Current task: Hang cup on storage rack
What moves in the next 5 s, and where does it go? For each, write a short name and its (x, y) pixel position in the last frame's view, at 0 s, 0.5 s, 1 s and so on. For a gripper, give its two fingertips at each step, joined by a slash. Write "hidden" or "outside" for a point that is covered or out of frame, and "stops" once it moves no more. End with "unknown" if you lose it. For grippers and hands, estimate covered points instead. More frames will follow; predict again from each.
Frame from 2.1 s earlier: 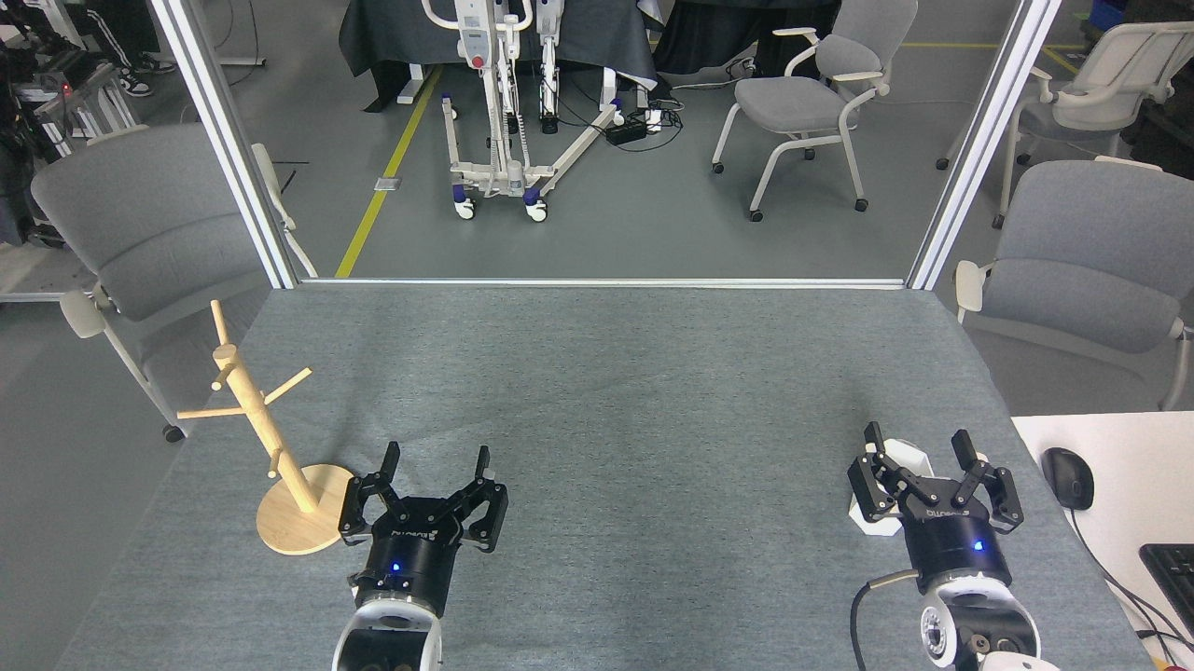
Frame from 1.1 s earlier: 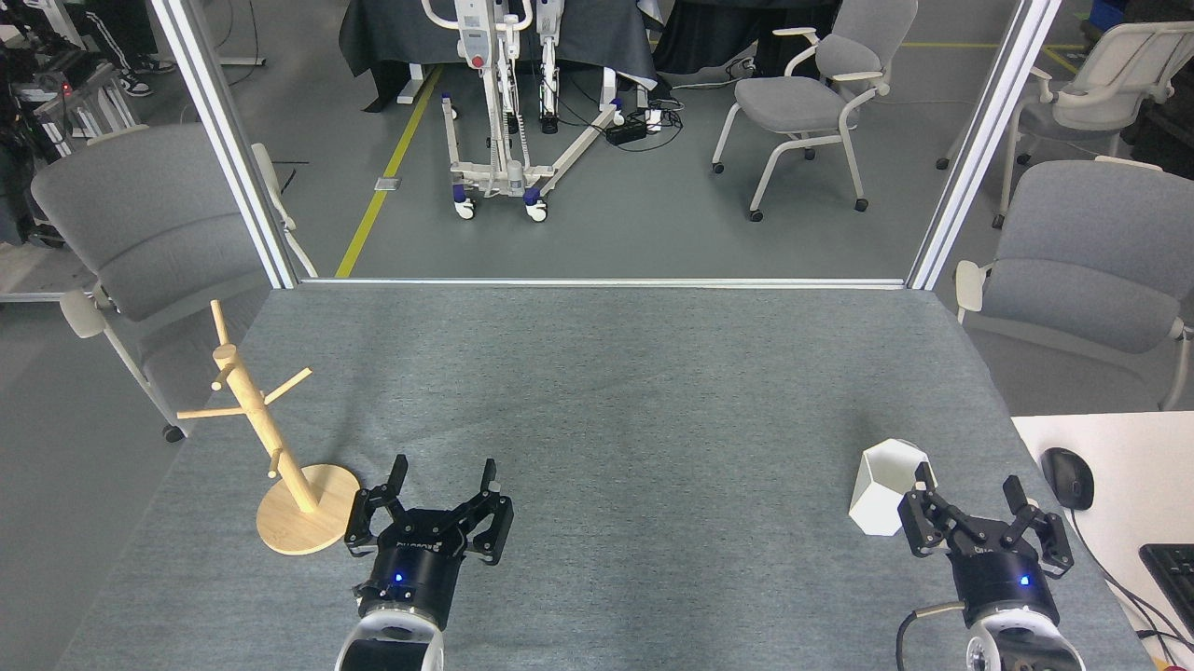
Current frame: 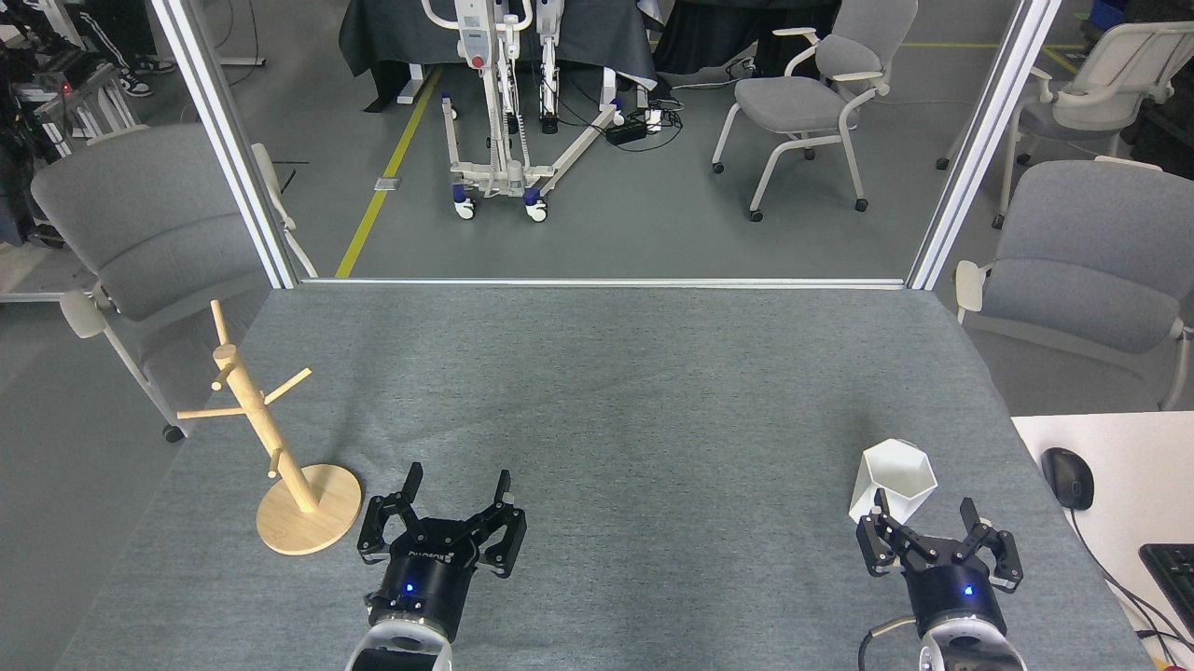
white hexagonal cup: (890, 486) (890, 486) (890, 486) (890, 486) (890, 486) (890, 486) (889, 486) (888, 483) (894, 406) (816, 378) (736, 389)
robot's left gripper: (410, 462)/(491, 465) (419, 461)/(500, 466) (419, 462)/(500, 468) (420, 457)/(501, 463) (420, 460)/(501, 465) (431, 462)/(512, 469) (431, 463)/(512, 471) (435, 454)/(517, 464) (436, 446)/(519, 458) (557, 478)/(629, 526) (602, 455)/(665, 506)
robot's right gripper: (961, 505)/(882, 499) (938, 513)/(861, 510) (942, 507)/(865, 504) (940, 493)/(865, 489) (939, 489)/(865, 484) (932, 481)/(859, 476) (922, 470)/(860, 465) (886, 465)/(884, 465) (894, 384)/(894, 384) (814, 354)/(814, 354) (728, 372)/(728, 372)

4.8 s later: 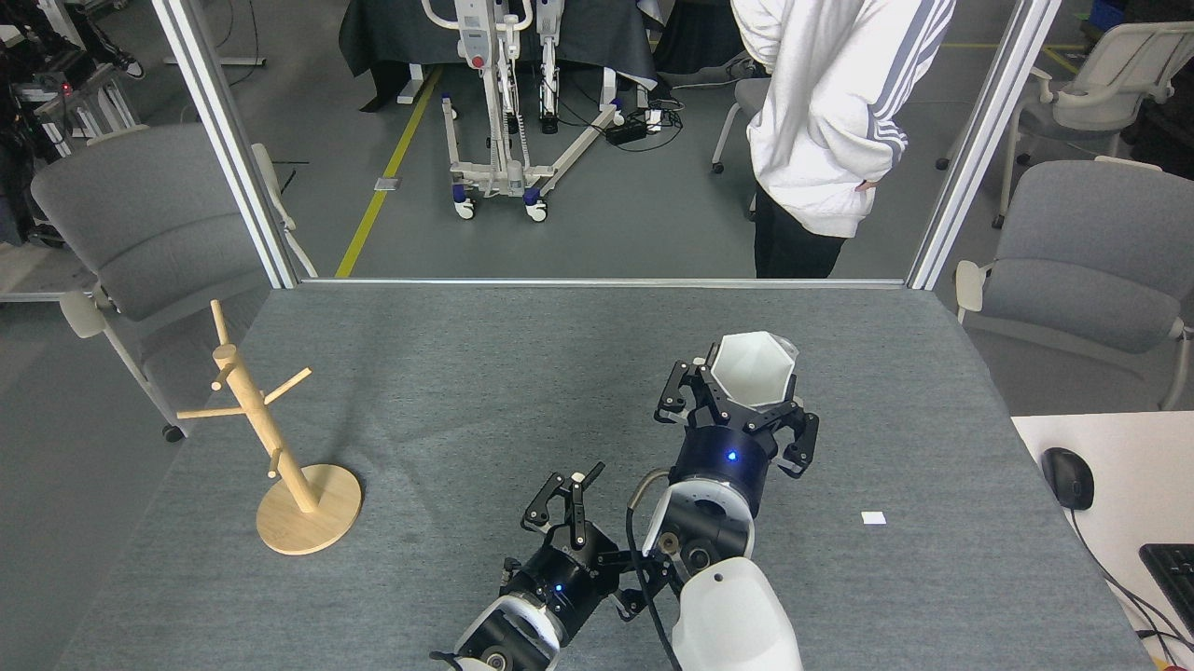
white hexagonal cup: (750, 382) (706, 403) (689, 414) (673, 421) (661, 426) (663, 431) (665, 449) (665, 479) (592, 551) (317, 597) (122, 542)
robot's left gripper: (599, 458)/(664, 509) (599, 438)/(663, 487) (614, 420)/(678, 470) (621, 404)/(682, 453) (667, 424)/(667, 424) (663, 433)/(663, 433) (660, 446)/(660, 446) (658, 476)/(658, 476) (606, 550)/(606, 550) (318, 593)/(318, 593) (116, 549)/(116, 549)
robot's right gripper: (752, 359)/(752, 359) (707, 382)/(707, 382) (692, 394)/(692, 394) (677, 400)/(677, 400) (660, 410)/(660, 410) (698, 438)/(616, 420) (697, 422)/(614, 404) (709, 372)/(621, 353) (892, 349)/(810, 343) (932, 466)/(852, 464) (939, 472)/(860, 468)

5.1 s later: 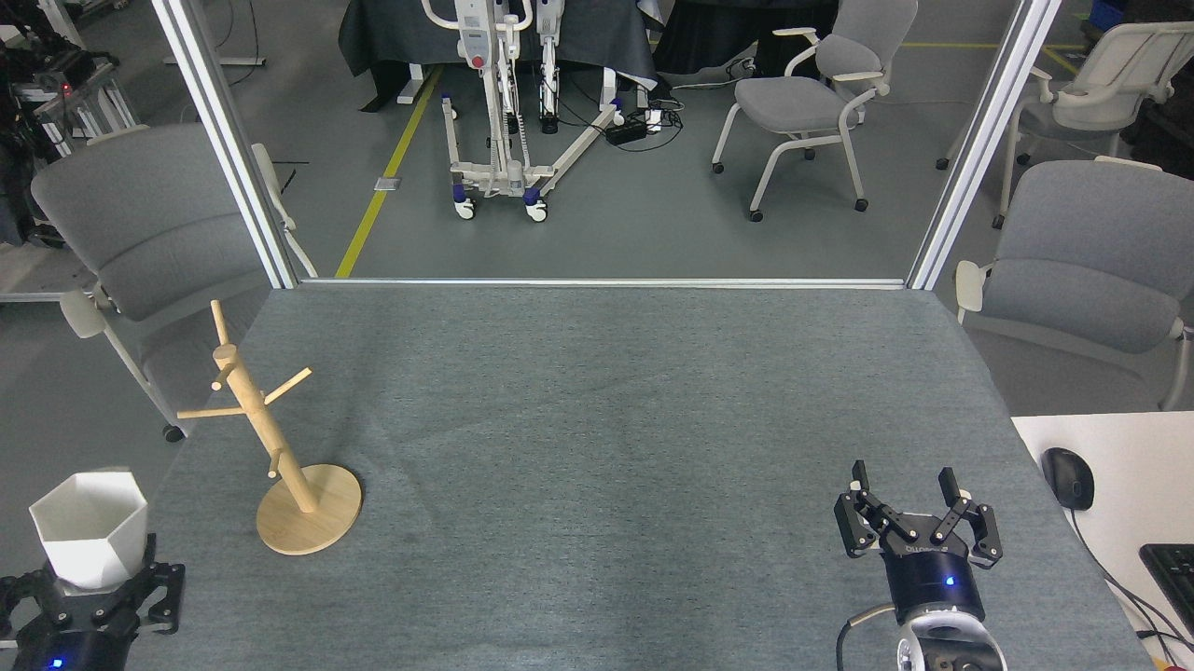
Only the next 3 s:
white hexagonal cup: (93, 531) (91, 453) (165, 438) (195, 443) (234, 451) (240, 462) (224, 463)
robot's left gripper: (99, 530)/(99, 530) (82, 453)/(82, 453) (149, 436)/(149, 436) (176, 441)/(176, 441) (178, 450)/(249, 464) (188, 467)/(273, 484) (217, 508)/(297, 524)

